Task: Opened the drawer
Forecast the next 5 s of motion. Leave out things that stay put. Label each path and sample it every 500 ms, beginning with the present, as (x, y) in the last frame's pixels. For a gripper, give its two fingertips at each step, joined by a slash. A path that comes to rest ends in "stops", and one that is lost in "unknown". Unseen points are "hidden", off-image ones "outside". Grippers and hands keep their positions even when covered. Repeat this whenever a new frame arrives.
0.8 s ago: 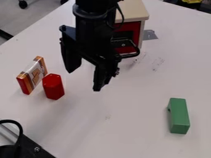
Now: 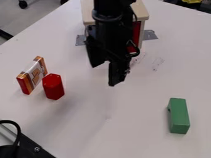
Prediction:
black robot gripper: (94, 66)/(112, 85) (101, 59)/(114, 75) (105, 56)/(115, 71) (105, 59)/(113, 74) (106, 56)/(111, 69) (106, 52)/(109, 63) (107, 52)/(112, 63) (112, 54)/(117, 67) (115, 58)/(118, 67) (116, 60)/(119, 67) (118, 66)/(120, 73)

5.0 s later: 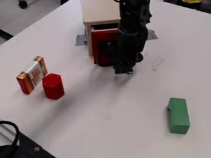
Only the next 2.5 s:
red drawer with black handle: (117, 43) (117, 46) (116, 48) (117, 50) (118, 52) (119, 53)
black robot gripper: (118, 66)/(120, 73) (117, 73)/(119, 79) (116, 77)/(118, 84) (117, 80)/(119, 86) (118, 82)/(120, 89) (119, 84)/(121, 91)

